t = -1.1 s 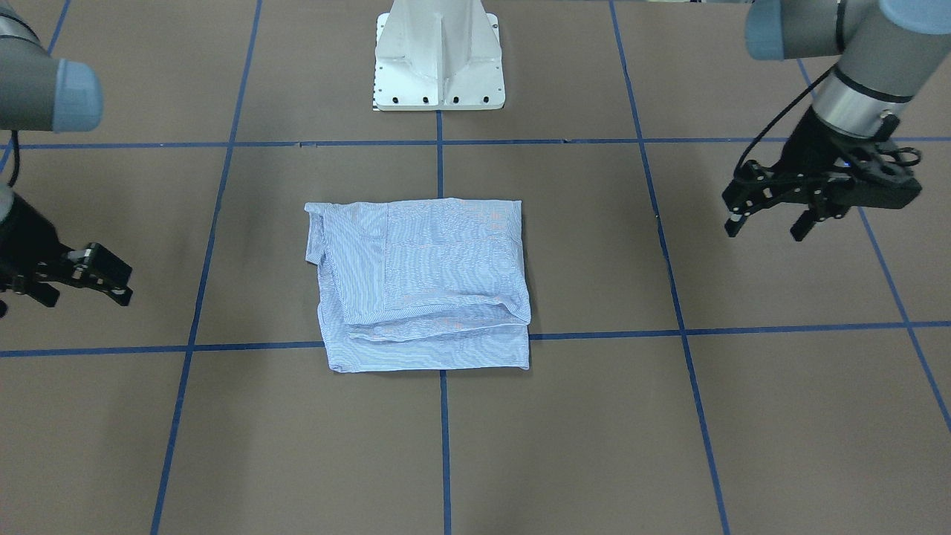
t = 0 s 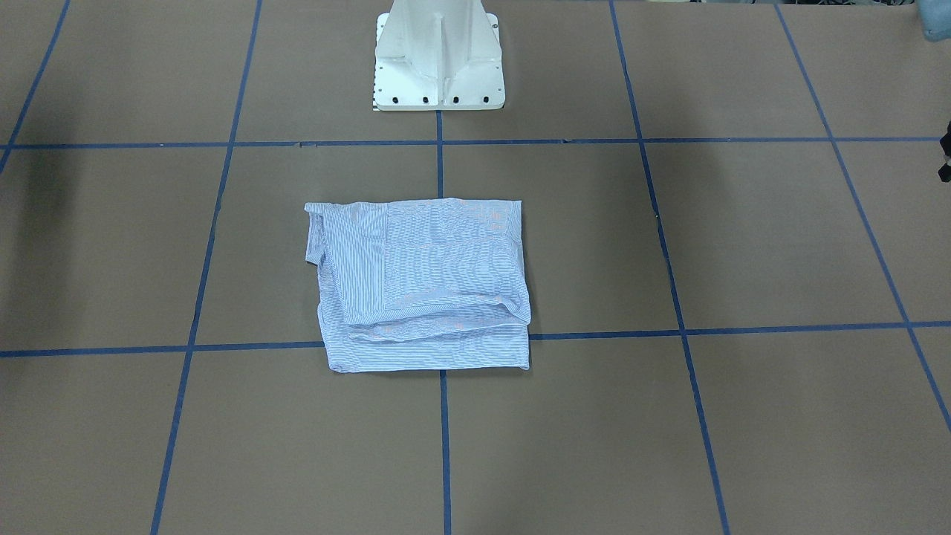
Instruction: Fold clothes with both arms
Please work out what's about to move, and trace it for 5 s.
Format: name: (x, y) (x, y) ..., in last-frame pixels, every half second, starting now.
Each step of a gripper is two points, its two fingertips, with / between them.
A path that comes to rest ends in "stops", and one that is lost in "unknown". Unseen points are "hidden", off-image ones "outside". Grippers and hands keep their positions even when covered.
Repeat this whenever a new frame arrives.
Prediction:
robot's left gripper: outside/(943, 180) outside outside/(950, 181) outside outside outside stops

